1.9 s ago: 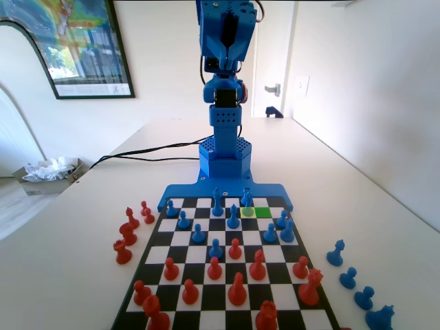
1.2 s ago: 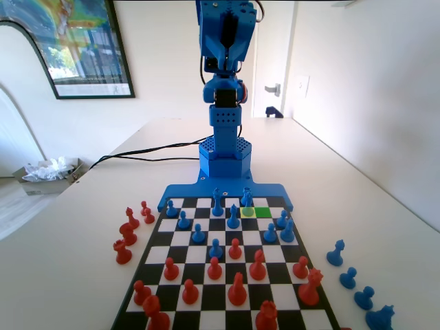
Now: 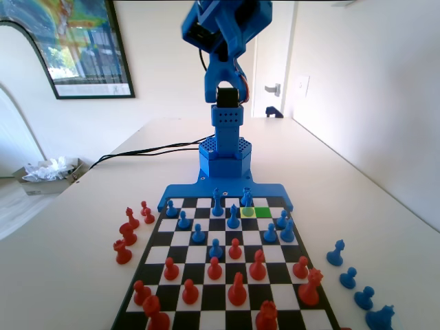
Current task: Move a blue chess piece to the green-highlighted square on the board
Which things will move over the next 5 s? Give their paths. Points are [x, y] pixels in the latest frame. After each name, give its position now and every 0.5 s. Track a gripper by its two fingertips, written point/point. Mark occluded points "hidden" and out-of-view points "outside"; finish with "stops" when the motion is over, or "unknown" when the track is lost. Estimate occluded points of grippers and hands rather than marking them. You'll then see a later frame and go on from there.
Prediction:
gripper: [242, 91]/[242, 91] [226, 143]/[226, 143] [244, 175]/[244, 175] [251, 187]/[250, 190] [251, 192]/[249, 195] [248, 199]/[246, 202] [253, 207]/[250, 211] [248, 195]/[246, 199] [250, 202]/[247, 206] [253, 204]/[250, 207] [254, 208]/[252, 212]

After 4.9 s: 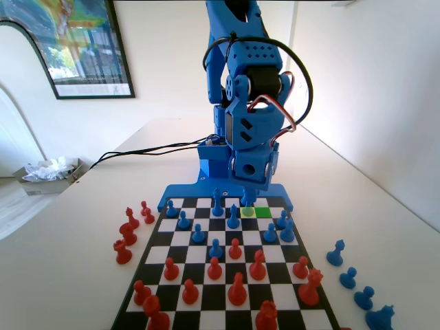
blue chess bishop: [248, 206] [248, 206] [250, 202] [264, 197] [267, 198] [263, 202] stops
gripper: [254, 207]/[252, 211] [253, 211]/[252, 214] [255, 206]/[254, 208] [271, 198]/[270, 200] [271, 204]/[269, 206] [268, 208]/[267, 210] [266, 208]/[264, 212] [268, 193]/[265, 197] [268, 160]/[266, 163] [242, 102]/[242, 102] [190, 73]/[190, 73]

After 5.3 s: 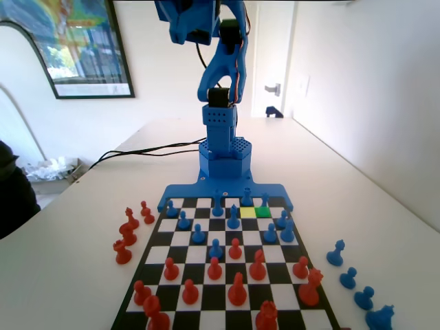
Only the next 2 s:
gripper: [184, 70]/[184, 70] [191, 62]/[191, 62] [214, 78]/[214, 78] [230, 92]/[230, 92] [233, 85]/[233, 85]

